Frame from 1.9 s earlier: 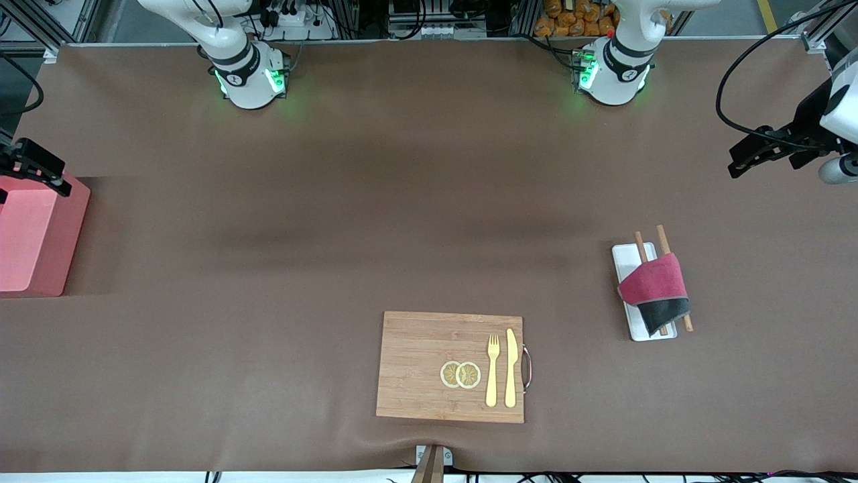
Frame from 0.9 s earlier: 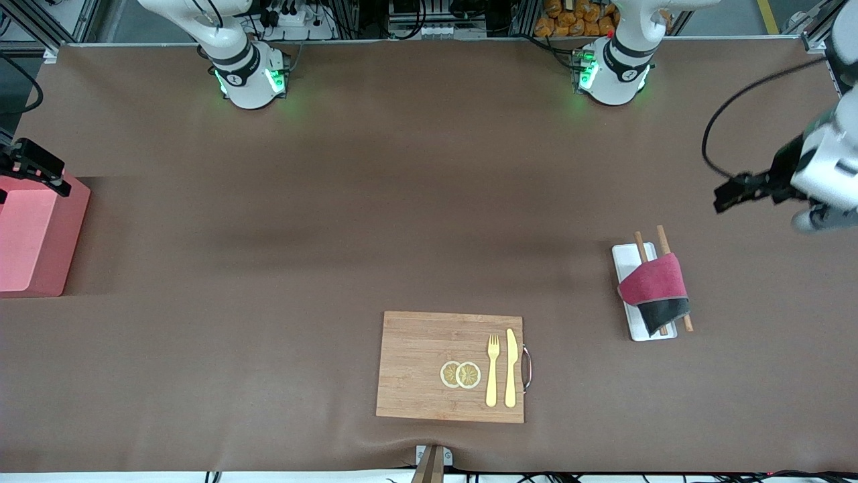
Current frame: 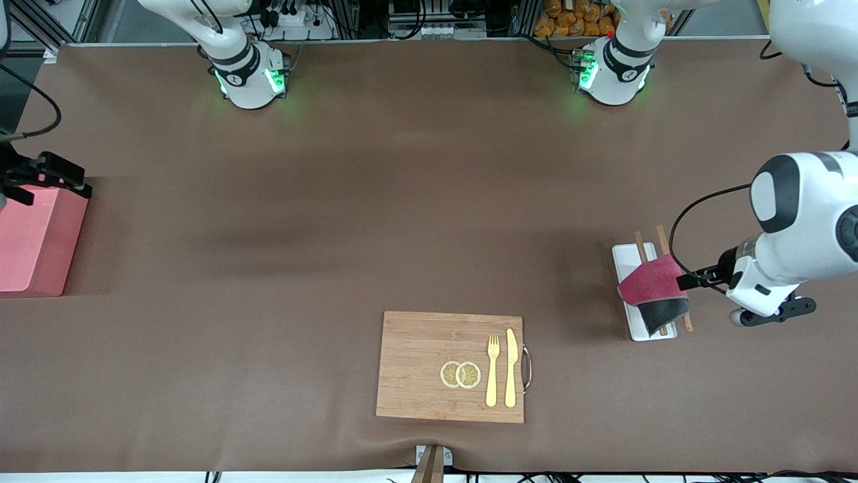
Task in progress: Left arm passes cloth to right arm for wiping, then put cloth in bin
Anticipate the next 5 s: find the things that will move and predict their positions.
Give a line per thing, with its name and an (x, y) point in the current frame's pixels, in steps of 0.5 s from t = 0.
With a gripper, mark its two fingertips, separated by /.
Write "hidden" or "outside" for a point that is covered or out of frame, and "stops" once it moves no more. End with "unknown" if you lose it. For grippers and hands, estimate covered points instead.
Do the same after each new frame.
pink and grey cloth: (656, 291) (656, 291) (656, 291) (656, 291) (657, 290) (648, 284) (582, 276) (495, 262) (417, 260) (383, 257) (378, 258)
robot's left gripper: (683, 285)/(724, 275) (668, 293)/(703, 285) (667, 290)/(691, 284) (673, 288)/(680, 286) (675, 288)/(677, 287) (662, 287)/(664, 287) (596, 272)/(597, 272) (498, 256)/(500, 255) (413, 256)/(414, 255) (385, 254)/(385, 253) (379, 251)/(379, 250)
robot's right gripper: (38, 199)/(90, 193) (73, 202)/(119, 197) (104, 199)/(147, 201) (115, 199)/(157, 206) (150, 196)/(190, 210) (189, 198)/(220, 218) (226, 201)/(251, 228) (298, 215)/(317, 249) (359, 219)/(374, 254) (373, 233)/(384, 267) (380, 253)/(382, 258)

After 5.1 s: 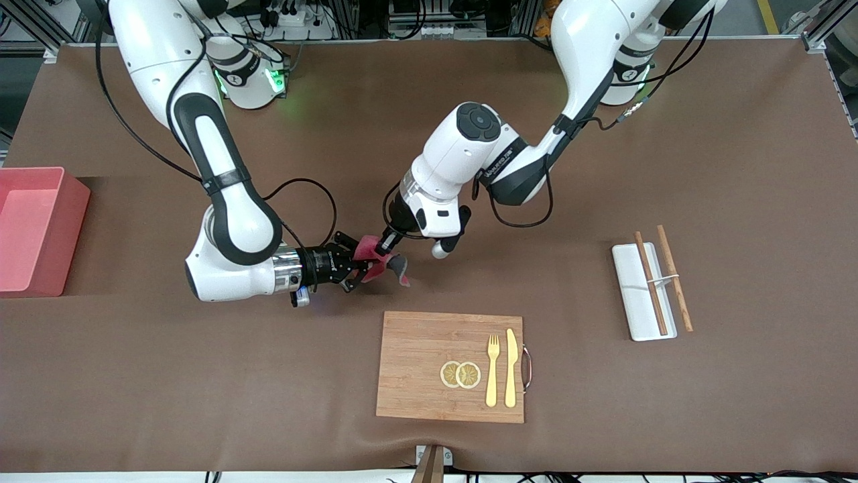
pink and grey cloth: (378, 259) (341, 265) (301, 267) (210, 287) (101, 305) (79, 319) (216, 296) (308, 278) (266, 276) (165, 276) (65, 249)
robot's left gripper: (378, 252)/(379, 251) (389, 271)/(402, 248) (445, 273)/(466, 240) (525, 260)/(558, 232) (606, 236)/(649, 215) (681, 217)/(732, 207) (721, 199)/(776, 192) stops
robot's right gripper: (381, 255)/(381, 257) (337, 263)/(338, 265) (295, 265)/(297, 266) (212, 283)/(214, 284) (108, 292)/(110, 292) (87, 305)/(90, 305) (208, 298)/(210, 299) (321, 270)/(323, 271) (287, 279)/(289, 280) (163, 283)/(166, 283) (56, 255)/(59, 255)

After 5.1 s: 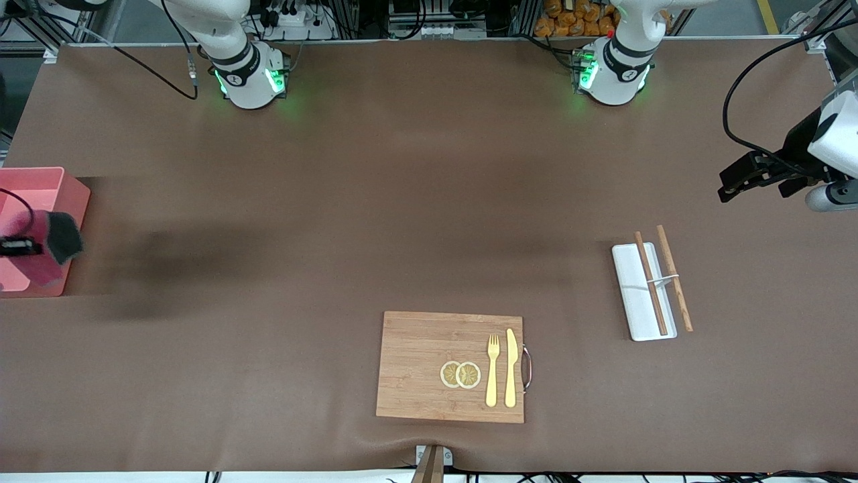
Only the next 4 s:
pink and grey cloth: (44, 243) (4, 220) (11, 224) (23, 235) (23, 235) (23, 235) hidden hidden (23, 235)
robot's right gripper: (38, 248)/(41, 248) outside (1, 228)/(9, 227) outside/(17, 235) outside outside/(48, 244) (97, 251)/(136, 254) (134, 231)/(175, 238) (121, 204)/(162, 210)

